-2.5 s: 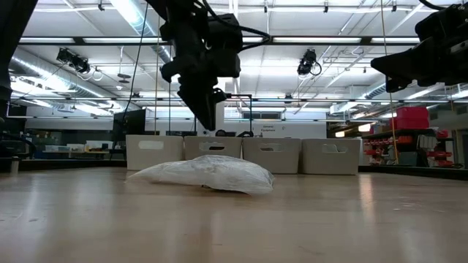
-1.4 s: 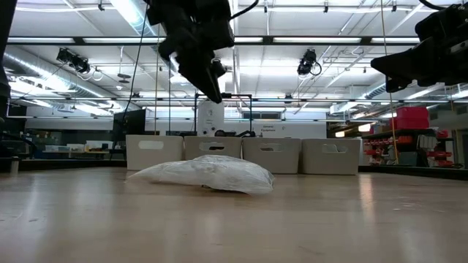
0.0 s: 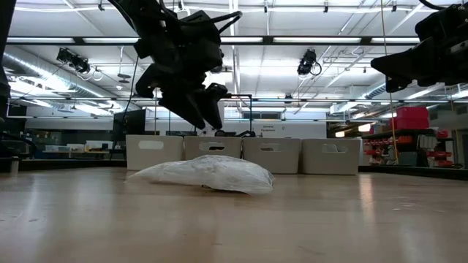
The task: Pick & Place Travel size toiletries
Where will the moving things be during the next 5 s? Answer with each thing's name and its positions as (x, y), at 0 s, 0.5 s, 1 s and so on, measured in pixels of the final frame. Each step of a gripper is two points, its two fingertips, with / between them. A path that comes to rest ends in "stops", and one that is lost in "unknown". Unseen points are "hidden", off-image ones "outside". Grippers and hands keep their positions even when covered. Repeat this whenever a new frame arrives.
blue toothbrush: hidden hidden hidden hidden hidden hidden hidden hidden hidden (234, 173) (240, 162)
robot's left gripper: (221, 127)/(205, 126) (230, 135)/(213, 135) (224, 145)/(206, 147) (213, 160)/(195, 162) (217, 156)/(199, 158) (220, 169)/(202, 171) (217, 170)/(202, 171) (215, 175)/(203, 175) (213, 176)/(206, 176) stops

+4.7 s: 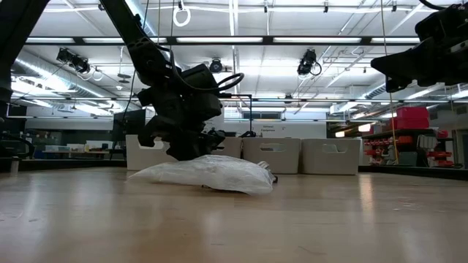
blue toothbrush: (234, 173) (243, 155) (248, 146) (250, 127) (248, 107) (244, 94) (233, 77) (227, 88) (212, 103) (199, 115) (187, 119)
robot's left gripper: (211, 177)/(207, 177) (223, 160)/(219, 160) (227, 150)/(224, 150) (229, 132)/(226, 132) (226, 111)/(223, 111) (224, 101)/(222, 100) (216, 83)/(215, 82) (209, 91)/(209, 91) (196, 105)/(196, 105) (181, 115)/(182, 114) (174, 118)/(175, 117)

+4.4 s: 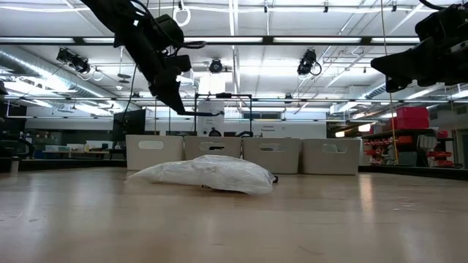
blue toothbrush: (201, 114) (190, 118) (180, 123) (176, 128) (167, 141) (165, 145) hidden hidden hidden hidden hidden
robot's left gripper: (184, 113)/(185, 112) (174, 118)/(176, 117) (164, 119)/(166, 119) (162, 121)/(164, 121) (156, 138)/(159, 138) (155, 140)/(158, 141) (153, 140)/(163, 142) (156, 139)/(164, 141) (160, 138)/(165, 139) (171, 115)/(173, 115) (175, 112)/(175, 111)

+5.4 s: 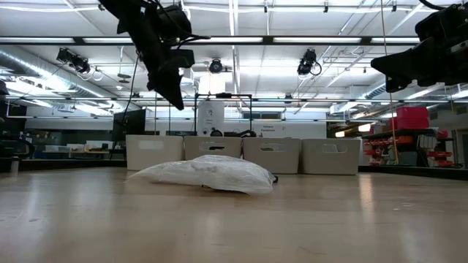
robot's left gripper: (183, 108)/(183, 108) (191, 104)/(191, 103) (204, 94)/(204, 93) (214, 82)/(214, 82) (225, 68)/(225, 68) (224, 72)/(224, 72) (231, 65)/(231, 65) (248, 73)/(248, 73) (246, 68)/(245, 67) (248, 68)/(247, 68) (252, 87)/(251, 87)

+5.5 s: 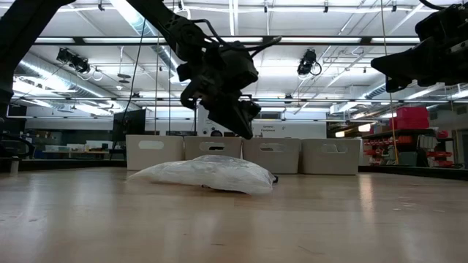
dark blue razor: (248, 179) (248, 179) (248, 179) (248, 179) (248, 179) (248, 179) (248, 179) (250, 178) (252, 174) (257, 154) (261, 114)
robot's left gripper: (251, 135)/(250, 135) (253, 141)/(248, 140) (252, 160)/(241, 157) (254, 159)/(241, 158) (247, 170)/(234, 171) (245, 174)/(236, 175) (243, 174)/(237, 175) (242, 175)/(238, 175) (243, 172)/(240, 172) (245, 159)/(242, 159) (252, 111)/(250, 111)

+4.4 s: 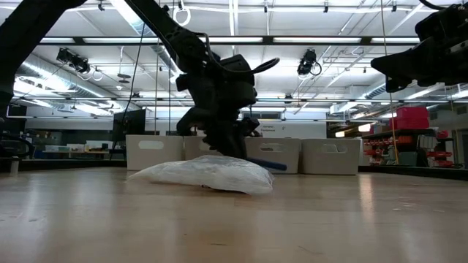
dark blue razor: (256, 162) (260, 122) (260, 90) (255, 72) (243, 51) (223, 79) (199, 107) (173, 129) (166, 134) (164, 134) hidden
robot's left gripper: (246, 163)/(243, 163) (251, 118)/(249, 118) (251, 102)/(250, 101) (248, 88)/(247, 86) (233, 55)/(233, 53) (218, 77)/(219, 76) (190, 109)/(192, 108) (166, 130)/(169, 130) (158, 135)/(161, 135) stops

